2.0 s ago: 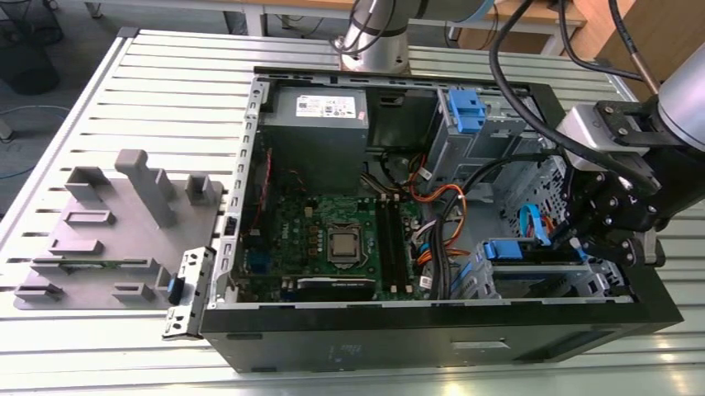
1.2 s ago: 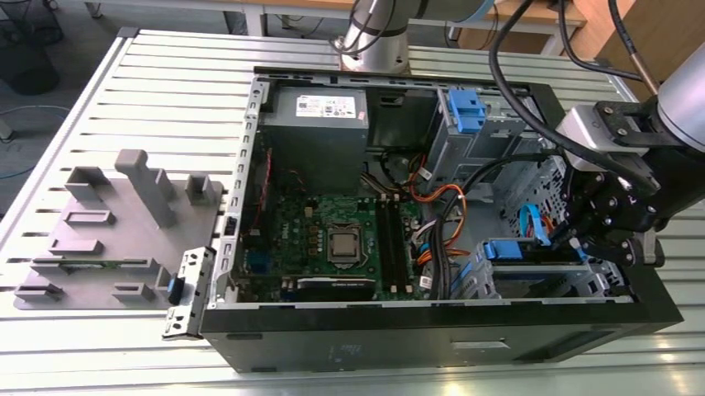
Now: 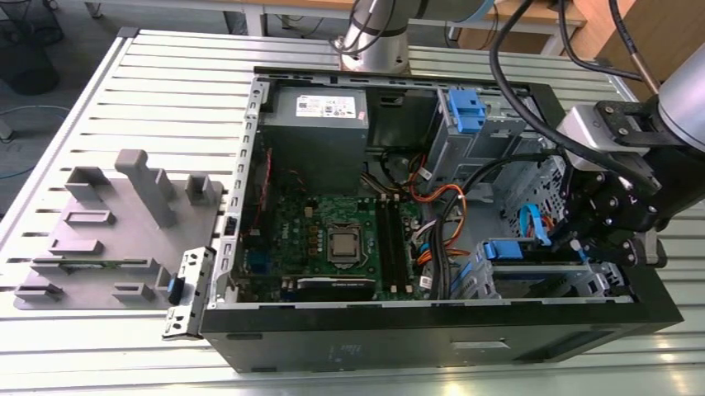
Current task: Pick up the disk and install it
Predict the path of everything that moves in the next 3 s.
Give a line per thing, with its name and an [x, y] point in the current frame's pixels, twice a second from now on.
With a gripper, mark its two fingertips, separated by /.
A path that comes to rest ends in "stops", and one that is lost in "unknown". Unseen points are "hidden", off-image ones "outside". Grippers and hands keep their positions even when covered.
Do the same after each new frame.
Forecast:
black robot gripper: [549, 233]/[554, 249] [553, 229]/[559, 246] [558, 225]/[563, 243] [559, 224]/[565, 241] stops

